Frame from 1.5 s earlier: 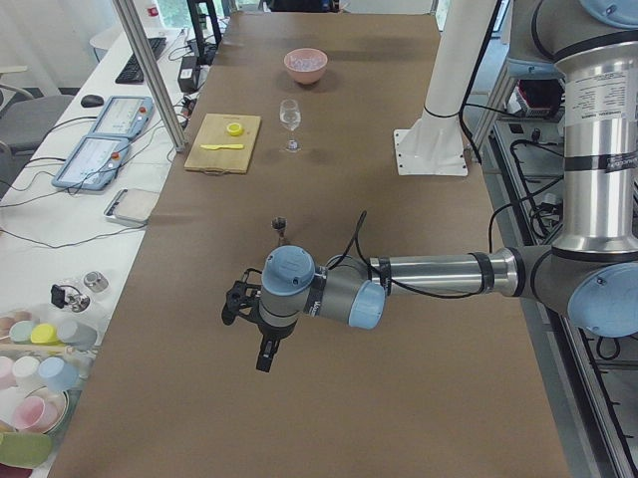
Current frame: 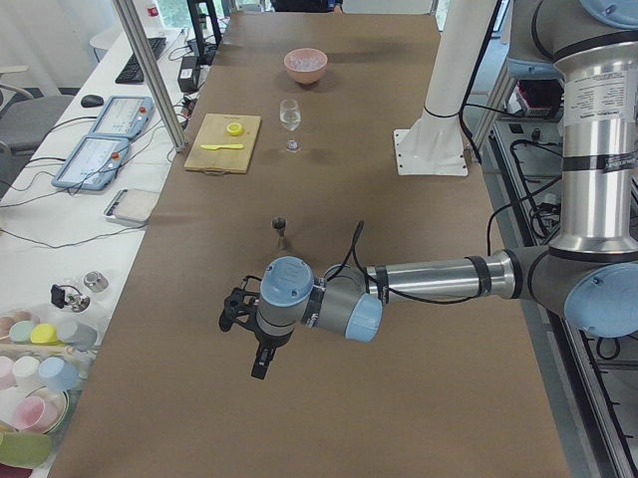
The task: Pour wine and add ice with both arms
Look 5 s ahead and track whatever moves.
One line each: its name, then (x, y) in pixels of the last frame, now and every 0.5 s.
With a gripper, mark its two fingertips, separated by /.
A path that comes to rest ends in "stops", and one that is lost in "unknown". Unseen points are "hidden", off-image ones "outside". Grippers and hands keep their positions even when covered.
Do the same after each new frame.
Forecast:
robot's left gripper: (258, 369)/(271, 333) (234, 346)/(254, 314) (224, 312)/(247, 283) (242, 250)/(257, 222) (260, 218)/(272, 194) (276, 214)/(285, 194) (289, 227)/(294, 207) (286, 234)/(289, 214) (281, 237)/(284, 217) (280, 243)/(283, 222) (279, 244)/(282, 223)

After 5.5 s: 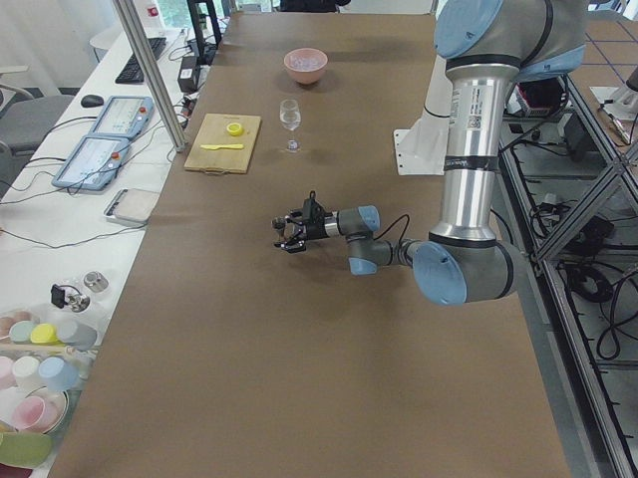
steel jigger: (281, 233) (281, 233) (281, 233) (281, 233) (280, 232) (279, 231) (279, 212) (283, 174) (302, 152) (305, 132) (303, 117)
robot's left gripper: (275, 244)/(278, 223) (272, 247)/(276, 227) (270, 244)/(274, 226) (269, 241)/(272, 228) (269, 241)/(271, 231) (269, 238)/(270, 233) (269, 218)/(270, 214) (274, 178)/(276, 174) (296, 157)/(300, 154) (302, 133)/(306, 131) (295, 121)/(299, 119)

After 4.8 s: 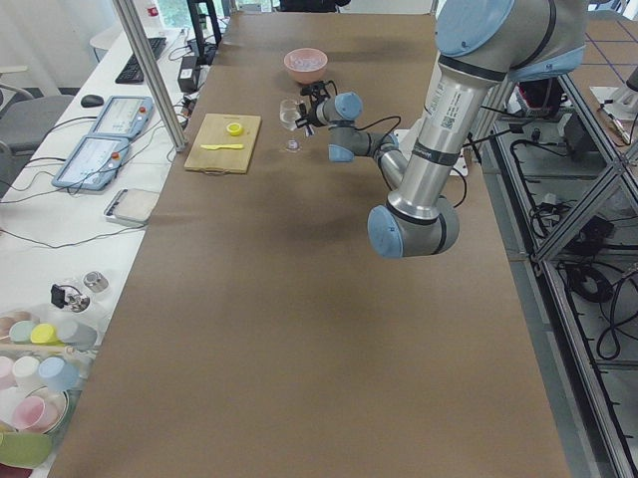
steel jigger: (304, 118) (300, 114) (297, 110) (296, 108) (295, 108) stops
robot's left gripper: (299, 123)/(303, 121) (292, 117)/(296, 116) (292, 116)/(296, 115) (291, 115)/(296, 115) (290, 116)/(295, 115) (289, 117)/(293, 117) (288, 120)/(292, 120) (287, 121)/(291, 120) (284, 122)/(289, 122) (282, 119)/(286, 120) (279, 119)/(283, 119)

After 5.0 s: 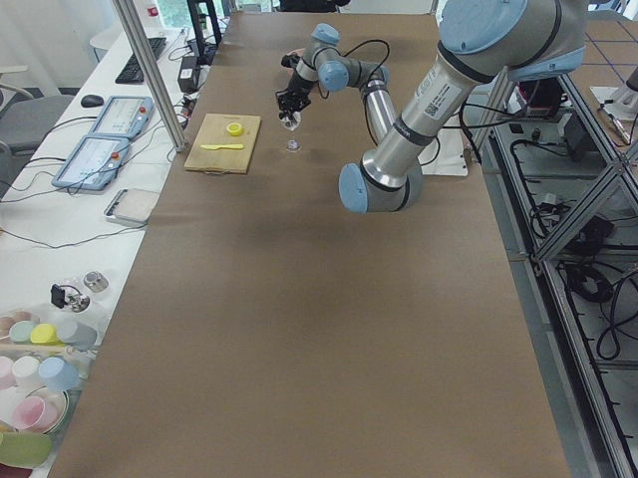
steel jigger: (290, 108) (291, 106) (291, 105) (291, 104) (292, 103) (292, 102) (290, 113) (290, 135) (289, 170) (278, 191) (277, 202)
robot's left gripper: (279, 119)/(284, 119) (280, 116)/(285, 118) (286, 115)/(291, 117) (286, 115)/(291, 117) (286, 113)/(291, 114) (283, 114)/(287, 115) (281, 124)/(286, 124) (284, 143)/(288, 141) (282, 180)/(285, 176) (270, 194)/(272, 189) (269, 207)/(270, 201)

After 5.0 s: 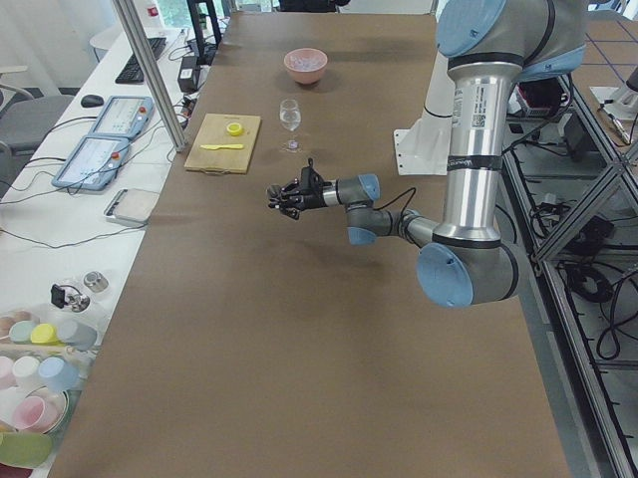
steel jigger: (277, 201) (270, 215) (264, 229) (262, 242) (262, 253) (265, 257) stops
robot's left gripper: (269, 205)/(270, 200) (268, 225)/(268, 220) (256, 241)/(255, 237) (254, 259)/(252, 254) (255, 262)/(253, 257) (257, 265)/(255, 259) (262, 269)/(258, 255) (267, 267)/(260, 245) (271, 251)/(267, 229) (278, 239)/(280, 219) (278, 265)/(289, 243)

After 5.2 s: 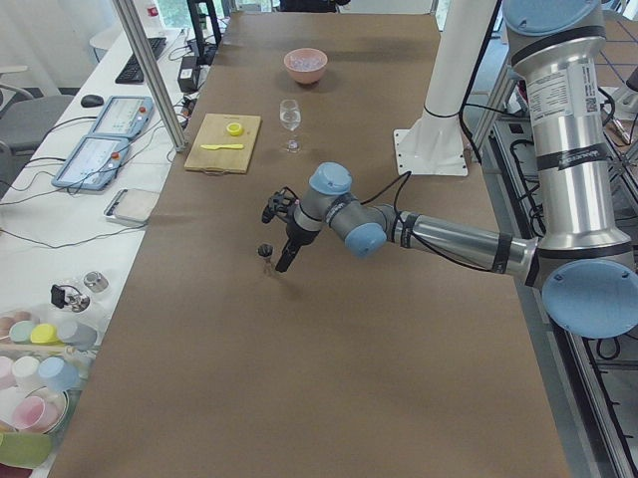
robot's left gripper: (280, 284)/(295, 259) (276, 329)/(298, 302) (289, 363)/(308, 329) (293, 362)/(310, 327) (291, 360)/(309, 326) (290, 360)/(308, 326) stops
robot's right gripper: (330, 6)/outside (327, 6)/outside (321, 6)/(320, 1) (312, 24)/(314, 15) (304, 50)/(307, 40) (300, 66)/(303, 54) (301, 66)/(303, 58) (302, 64)/(303, 59) (301, 61)/(301, 58) (291, 60)/(291, 58) (294, 74)/(294, 73)

